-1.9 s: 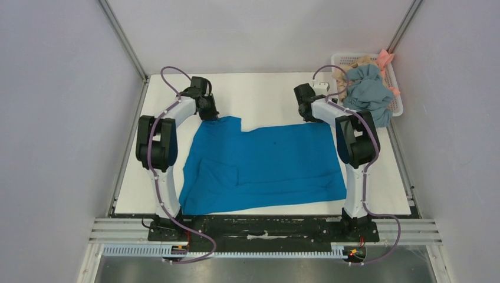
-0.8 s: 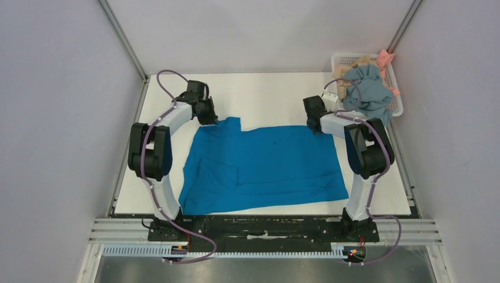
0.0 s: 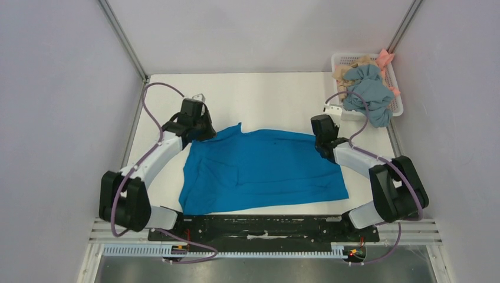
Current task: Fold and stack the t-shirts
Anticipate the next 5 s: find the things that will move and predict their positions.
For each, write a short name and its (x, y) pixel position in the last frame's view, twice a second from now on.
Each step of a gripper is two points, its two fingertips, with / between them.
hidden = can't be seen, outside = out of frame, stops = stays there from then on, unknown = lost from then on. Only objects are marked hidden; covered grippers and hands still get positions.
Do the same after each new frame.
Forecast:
blue t-shirt: (261, 170) (262, 177) (263, 179) (264, 180) (264, 181) (264, 181) (265, 181) (266, 181) (262, 169) (259, 156) (255, 145)
robot's left gripper: (215, 134)/(215, 134) (200, 150)/(200, 150) (200, 168)/(200, 168) (207, 188)/(207, 188) (204, 205)/(220, 198) (219, 179)/(234, 172) (227, 183)/(243, 179) (234, 200)/(251, 201) (232, 190)/(250, 192) (232, 146)/(246, 137) (249, 107)/(261, 98)
robot's right gripper: (328, 136)/(328, 136) (335, 142)/(335, 142) (334, 149)/(334, 149) (335, 158)/(336, 158) (328, 157)/(351, 163) (318, 159)/(340, 162) (315, 159)/(337, 161) (315, 159)/(337, 161) (311, 161)/(333, 162) (294, 164)/(313, 164) (250, 203)/(259, 189)

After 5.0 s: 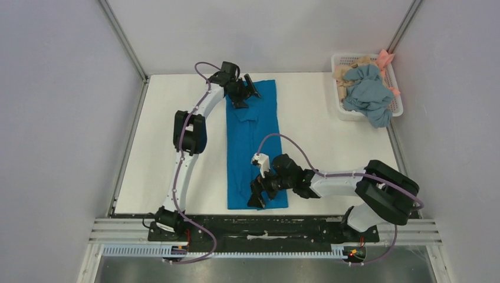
blue t-shirt: (255, 145) (256, 147) (256, 147) (256, 147) (256, 147) (256, 146) (256, 141) (255, 128) (255, 124) stops
robot's left gripper: (249, 107)/(261, 98) (253, 112)/(266, 104) (233, 164)/(251, 163) (224, 208)/(236, 206) (234, 208)/(234, 208) (234, 208)/(234, 208) (244, 183)/(244, 183) (237, 145)/(237, 145) (236, 133)/(236, 133) (232, 130)/(242, 127) (220, 146)/(234, 140)
robot's right gripper: (248, 204)/(258, 190) (252, 189)/(265, 174) (270, 201)/(284, 190) (273, 209)/(286, 200) (274, 209)/(285, 202) (280, 209)/(282, 208) (276, 186)/(276, 185) (278, 148)/(278, 147) (274, 133)/(275, 133) (271, 128)/(282, 127) (274, 138)/(294, 135)

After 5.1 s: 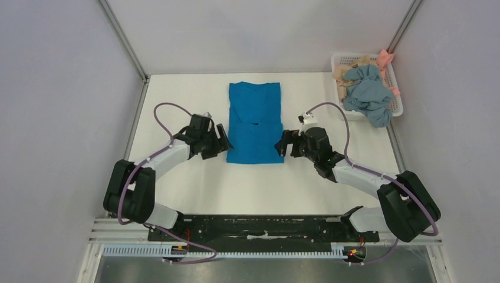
blue t-shirt: (255, 124) (255, 124) (255, 125) (255, 126) (256, 151) (256, 161) (255, 147) (255, 136) (254, 133) stops
robot's left gripper: (218, 154)/(233, 147) (228, 158)/(233, 155) (232, 159)/(232, 159) (231, 160)/(231, 160) (231, 188)/(231, 188) (231, 198)/(231, 198) (235, 162)/(235, 162) (227, 128)/(227, 128) (228, 114)/(228, 114) (229, 115)/(230, 115) (226, 109)/(238, 101)
robot's right gripper: (275, 145)/(294, 142) (274, 157)/(291, 155) (276, 161)/(289, 160) (280, 162)/(281, 162) (281, 192)/(281, 192) (284, 203)/(284, 203) (279, 163)/(279, 163) (281, 129)/(281, 129) (281, 117)/(281, 117) (279, 113)/(279, 113) (276, 109)/(292, 109)

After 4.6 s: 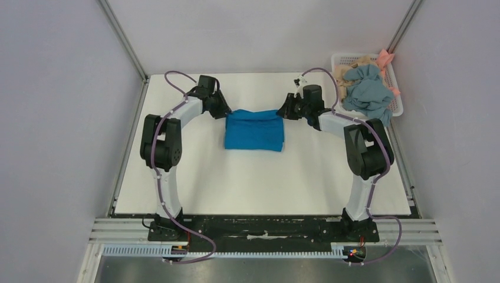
blue t-shirt: (254, 131) (255, 130) (256, 129) (257, 128) (255, 127) (244, 123) (226, 117) (202, 109) (179, 102) stops
robot's left gripper: (227, 115)/(232, 112) (230, 111)/(242, 103) (235, 109)/(247, 102) (228, 110)/(241, 103) (222, 129)/(236, 122) (239, 129)/(239, 129) (202, 112)/(202, 112) (167, 104)/(167, 104) (154, 101)/(159, 100) (148, 92)/(164, 84) (201, 142)/(218, 137)
robot's right gripper: (278, 112)/(281, 113) (273, 112)/(288, 111) (261, 110)/(275, 111) (267, 103)/(283, 105) (291, 123)/(311, 123) (302, 132)/(323, 132) (312, 132)/(334, 133) (316, 135)/(339, 137) (318, 134)/(341, 137) (322, 130)/(345, 136) (325, 146)/(348, 150)

